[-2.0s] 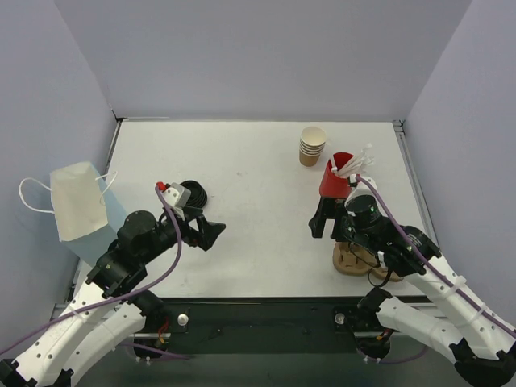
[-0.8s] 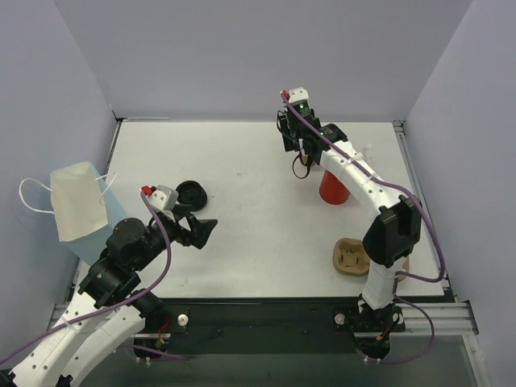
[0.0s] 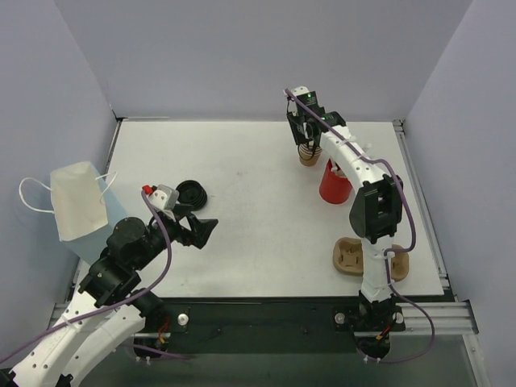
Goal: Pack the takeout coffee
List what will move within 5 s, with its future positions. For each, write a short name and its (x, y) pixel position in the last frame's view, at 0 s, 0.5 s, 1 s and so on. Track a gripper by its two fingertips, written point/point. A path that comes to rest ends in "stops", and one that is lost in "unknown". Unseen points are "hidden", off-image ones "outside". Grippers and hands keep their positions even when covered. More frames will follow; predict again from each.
brown paper cup: (312, 141) (312, 141) (310, 141) hidden hidden hidden hidden hidden hidden (251, 234) (251, 234)
robot's left gripper: (193, 207)/(216, 219) (194, 207)/(217, 219) (194, 207)/(218, 219) (195, 207)/(218, 219) (195, 207)/(218, 219) (180, 202)/(206, 211) (173, 200)/(200, 207) (171, 199)/(198, 206) (171, 200)/(198, 207) (176, 192)/(203, 197) (183, 189)/(205, 192)
robot's right gripper: (299, 140)/(307, 137) (301, 143)/(305, 141) (301, 141)/(303, 140) (299, 139)/(301, 138) (303, 131)/(306, 130) (278, 144)/(281, 141) (256, 215)/(259, 213) (243, 227)/(246, 225) (244, 232)/(250, 228) (261, 235)/(271, 229) (277, 243)/(287, 237)

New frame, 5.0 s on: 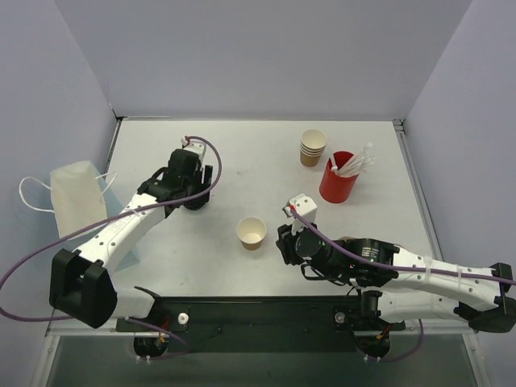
black cup lid: (191, 193) (191, 193) (191, 193) (191, 193) (191, 193) (192, 192) (202, 192) (217, 196) (233, 200) (235, 204) (234, 204)
robot's left gripper: (184, 189)/(205, 193) (192, 188)/(207, 191) (194, 193)/(204, 195) (197, 194)/(203, 195) (199, 194)/(204, 195) (200, 194)/(202, 194) (209, 183)/(211, 183) (234, 186)/(235, 186) (236, 198)/(236, 198) (235, 203)/(235, 203) (235, 203)/(234, 203)
robot's right gripper: (277, 243)/(287, 237) (281, 242)/(291, 236) (281, 241)/(291, 235) (281, 240)/(291, 235) (280, 242)/(289, 236) (280, 242)/(289, 236) (269, 237)/(279, 230) (249, 234)/(257, 224) (240, 230)/(249, 217) (235, 225)/(243, 212) (230, 221)/(237, 211)

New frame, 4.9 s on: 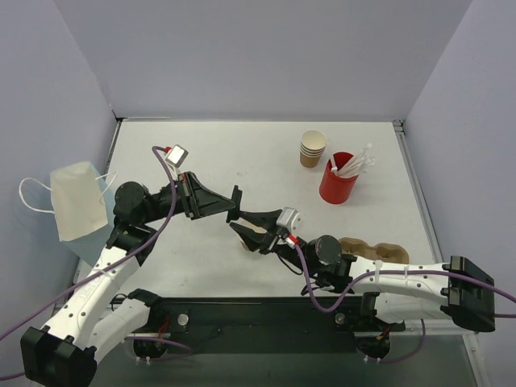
black cup lid: (235, 204) (234, 206) (245, 209) (264, 214) (257, 228) (252, 233) stops
robot's left gripper: (235, 203)/(235, 203) (234, 205)/(233, 206) (232, 203)/(234, 204) (191, 191)/(212, 194) (174, 205)/(198, 210) (168, 203)/(193, 209) stops
robot's right gripper: (231, 221)/(238, 211) (231, 219)/(235, 213) (241, 221)/(244, 217) (267, 221)/(271, 218) (249, 234)/(252, 232) (239, 239)/(242, 236) (242, 237)/(246, 235) (242, 239)/(245, 237) (241, 239)/(244, 236) (240, 238)/(243, 235) (235, 236)/(246, 229)

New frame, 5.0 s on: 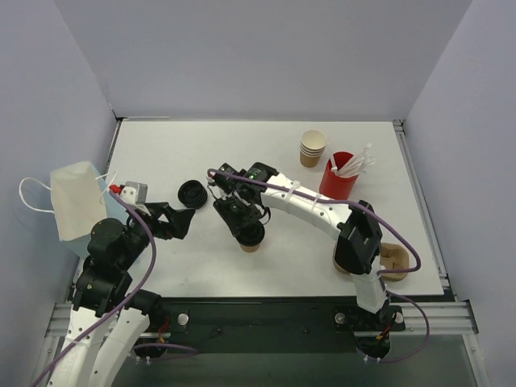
robot's left gripper: (168, 203)/(193, 208) (191, 209)/(210, 214) (218, 230)/(233, 231) (221, 231)/(233, 230) (224, 232)/(233, 231) (224, 230)/(232, 229) (216, 225)/(231, 222) (224, 232)/(239, 231) (229, 229)/(241, 229) stops
robot's right gripper: (235, 235)/(246, 228) (248, 223)/(265, 214) (249, 225)/(264, 218) (248, 230)/(259, 225) (249, 230)/(258, 226) (249, 230)/(258, 227) (247, 229)/(255, 227) (246, 229)/(255, 227) (247, 228)/(258, 225) (254, 226)/(266, 224) (257, 226)/(265, 225)

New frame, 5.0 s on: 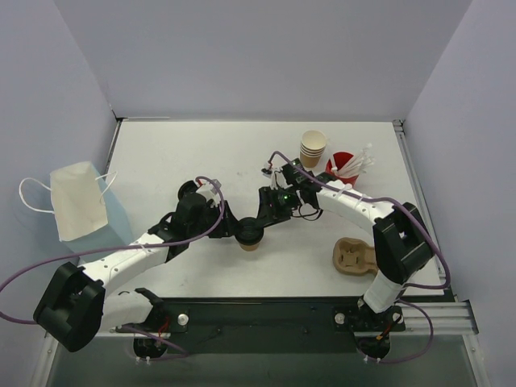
brown paper cup: (249, 235) (249, 235) (249, 235) (249, 235) (248, 235) (248, 235) (248, 235) (248, 235) (255, 231) (290, 218) (316, 214)
black cup lid: (249, 231) (249, 231) (248, 231) (248, 231) (248, 231) (248, 231) (247, 231) (248, 230) (255, 226) (291, 212) (318, 209)
robot's left gripper: (231, 227)/(242, 227) (232, 227)/(242, 227) (230, 227)/(241, 226) (227, 195)/(247, 196) (172, 197)/(200, 202) (161, 211)/(190, 216) stops
robot's right gripper: (257, 226)/(264, 225) (257, 229)/(263, 228) (256, 225)/(265, 225) (263, 218)/(281, 215) (243, 220)/(268, 209) (234, 230)/(259, 215) (236, 235)/(259, 220) (236, 236)/(257, 224) (238, 232)/(259, 222) (282, 213)/(304, 210) (310, 206)/(333, 208)

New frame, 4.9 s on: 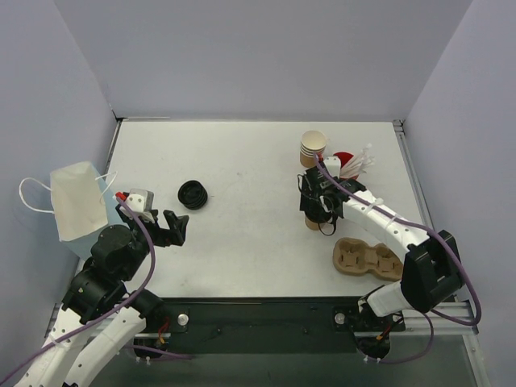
brown paper cup: (315, 214) (321, 214) (324, 217) stops
black cup lid: (317, 209) (323, 209) (327, 212) stops
light blue paper bag: (92, 217) (92, 217) (92, 217) (92, 217) (92, 217) (92, 217) (92, 217) (92, 217) (97, 214) (116, 197) (155, 185)
robot's left gripper: (158, 210)/(187, 215) (158, 210)/(187, 215) (158, 210)/(187, 215) (156, 210)/(185, 215) (114, 174)/(147, 166) (77, 186)/(106, 175) (90, 195)/(116, 185) (97, 195)/(108, 190) (102, 192)/(102, 192) (102, 187)/(102, 187) (151, 173)/(151, 173)
robot's right gripper: (309, 207)/(332, 208) (313, 207)/(341, 209) (318, 212)/(346, 213) (315, 209)/(342, 209) (317, 217)/(343, 216) (313, 223)/(339, 222) (311, 224)/(336, 222) (310, 225)/(334, 222) (310, 225)/(335, 222) stops

